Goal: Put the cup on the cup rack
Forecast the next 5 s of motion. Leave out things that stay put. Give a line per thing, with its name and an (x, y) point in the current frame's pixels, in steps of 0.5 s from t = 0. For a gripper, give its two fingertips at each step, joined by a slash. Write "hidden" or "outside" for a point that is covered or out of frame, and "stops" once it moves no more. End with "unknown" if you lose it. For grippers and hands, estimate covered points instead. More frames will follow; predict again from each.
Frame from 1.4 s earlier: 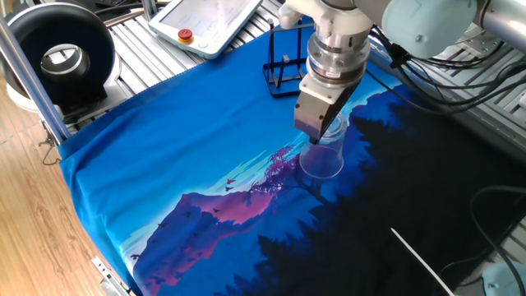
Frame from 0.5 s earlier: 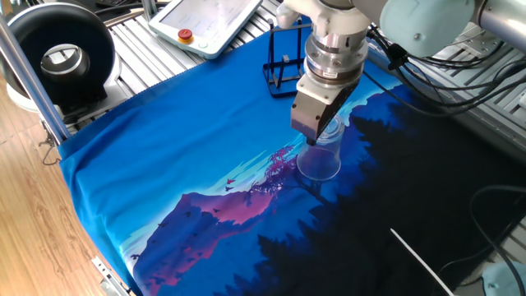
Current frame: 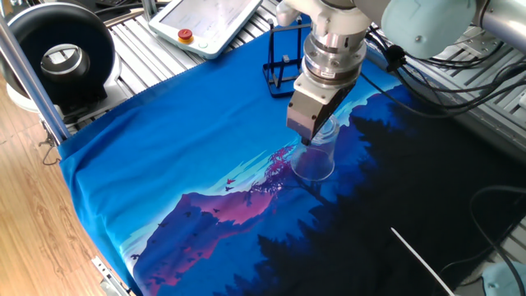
clear plastic cup: (316, 149) (310, 144) (303, 139) (299, 136) (301, 136) (301, 136) (298, 134) (297, 132) (296, 120) (294, 101) (293, 86)
robot gripper: (307, 144)/(329, 124) (300, 139)/(322, 119) (293, 134)/(315, 115) (290, 132)/(311, 112) (291, 132)/(312, 112) (291, 132)/(312, 112) (288, 130)/(309, 111) (287, 128)/(308, 109) (286, 116)/(307, 96) (285, 96)/(306, 76) (284, 81)/(305, 61)

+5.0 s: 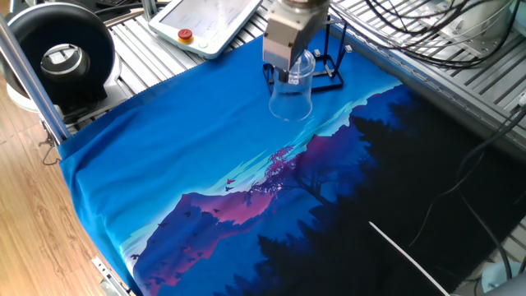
clear plastic cup: (293, 86) (292, 84) (292, 81) (292, 80) (292, 82) (293, 80) (295, 67) (296, 51) (297, 41) (306, 38) (316, 37)
robot gripper: (284, 81)/(305, 61) (283, 78)/(305, 58) (282, 75)/(304, 55) (282, 75)/(304, 54) (282, 76)/(305, 55) (282, 73)/(305, 52) (284, 60)/(307, 40) (286, 44)/(308, 26) (288, 33)/(308, 16) (298, 30)/(316, 14) (310, 30)/(325, 14)

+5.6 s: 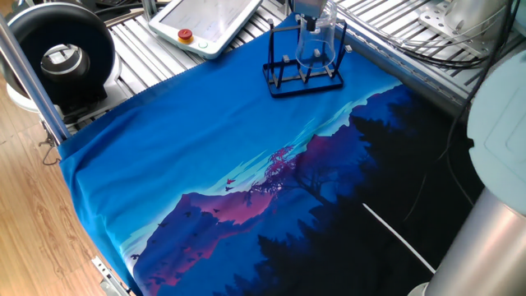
clear plastic cup: (316, 35) (313, 39) (311, 42) (312, 42) (316, 43) (318, 45) (319, 46) (320, 43) (315, 37) (315, 33) (317, 32)
black wire cup rack: (304, 61) (301, 57) (299, 54) (299, 54) (299, 54) (299, 54) (299, 54) (299, 52) (296, 47) stops
robot gripper: (311, 30)/(325, 12) (308, 35)/(321, 17) (307, 39)/(318, 21) (308, 39)/(319, 21) (313, 40)/(324, 22) (315, 44)/(325, 25) (318, 45)/(326, 26) (319, 42)/(326, 24) (314, 37)/(322, 18) stops

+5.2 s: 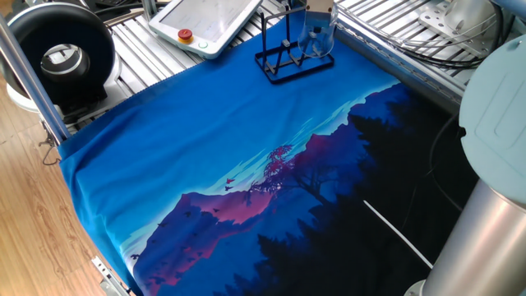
clear plastic cup: (317, 31) (316, 33) (315, 37) (316, 41) (318, 46) (318, 47) (318, 46) (318, 45) (317, 44) (316, 50) (315, 55)
robot gripper: (317, 34)/(324, 15) (316, 35)/(322, 16) (316, 38)/(322, 19) (317, 40)/(323, 21) (320, 44)/(325, 25) (320, 44)/(325, 25) (319, 44)/(323, 25) (318, 43)/(322, 25) (316, 43)/(321, 25) stops

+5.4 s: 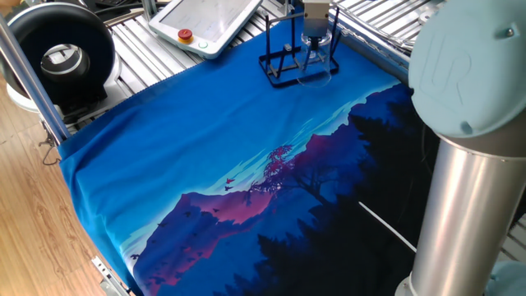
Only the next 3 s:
robot gripper: (315, 48)/(318, 30) (318, 48)/(315, 28) (323, 44)/(315, 21) (294, 71)/(317, 39) (265, 84)/(305, 59) (269, 85)/(311, 61) (274, 86)/(318, 63)

